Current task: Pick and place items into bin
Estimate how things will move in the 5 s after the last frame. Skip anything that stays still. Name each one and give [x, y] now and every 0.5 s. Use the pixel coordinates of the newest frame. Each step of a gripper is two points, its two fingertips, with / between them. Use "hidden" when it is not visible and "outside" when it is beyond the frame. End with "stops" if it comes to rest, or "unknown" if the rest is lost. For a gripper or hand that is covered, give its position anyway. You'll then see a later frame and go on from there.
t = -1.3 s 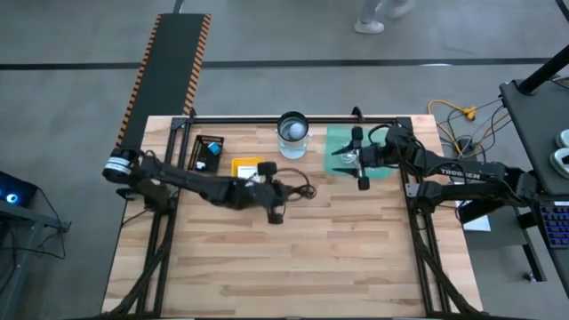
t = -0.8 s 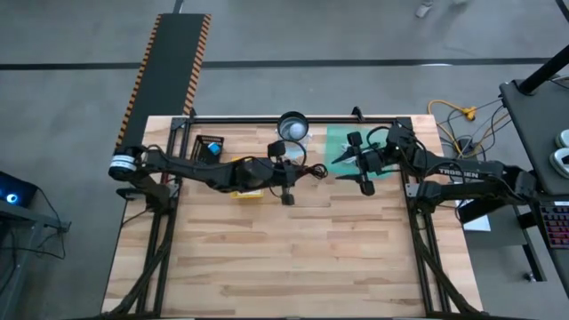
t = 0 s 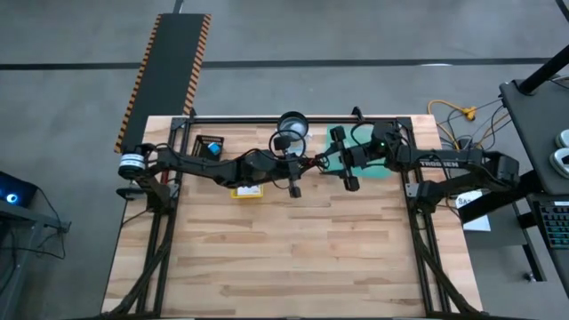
black cable bundle with red tie: [312, 162] [328, 151] [344, 141] [354, 134] [337, 140] [331, 143] [331, 142] [332, 142] [333, 140] [349, 139] [358, 145]
robot's left gripper: [313, 160]/[314, 162] [313, 157]/[314, 163] [284, 165]/[287, 178] [272, 165]/[275, 178] [269, 166]/[272, 179] stops
robot's right gripper: [318, 172]/[315, 160] [316, 166]/[316, 165] [333, 134]/[333, 133] [350, 132]/[350, 132] [351, 138]/[354, 130] [357, 131]/[361, 124] [333, 148]/[335, 138] [331, 150]/[334, 140] [333, 143]/[334, 140] [350, 142]/[351, 141] [362, 148]/[364, 143]

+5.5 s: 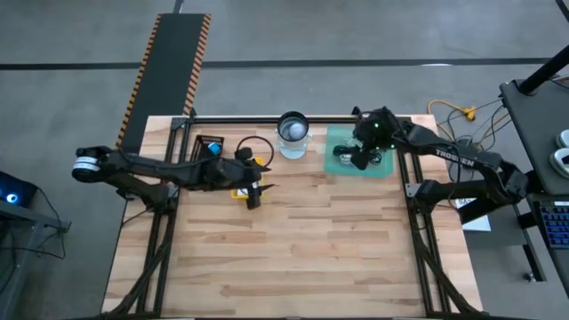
robot's left gripper: [270, 170]/[273, 183] [247, 178]/[248, 191] [226, 177]/[228, 189] [223, 181]/[223, 182] [224, 181]/[224, 181] [227, 189]/[227, 189] [223, 185]/[223, 185] [222, 173]/[222, 173] [223, 176]/[223, 176] [225, 181]/[225, 181] [226, 185]/[226, 185]
robot's right gripper: [348, 149]/[353, 140] [331, 158]/[334, 150] [328, 168]/[329, 160] [338, 174]/[339, 169] [352, 179]/[353, 176] [357, 180]/[357, 179] [357, 180]/[357, 178] [357, 179]/[358, 178] [357, 180]/[357, 178] [357, 187]/[357, 185] [360, 189]/[360, 187]

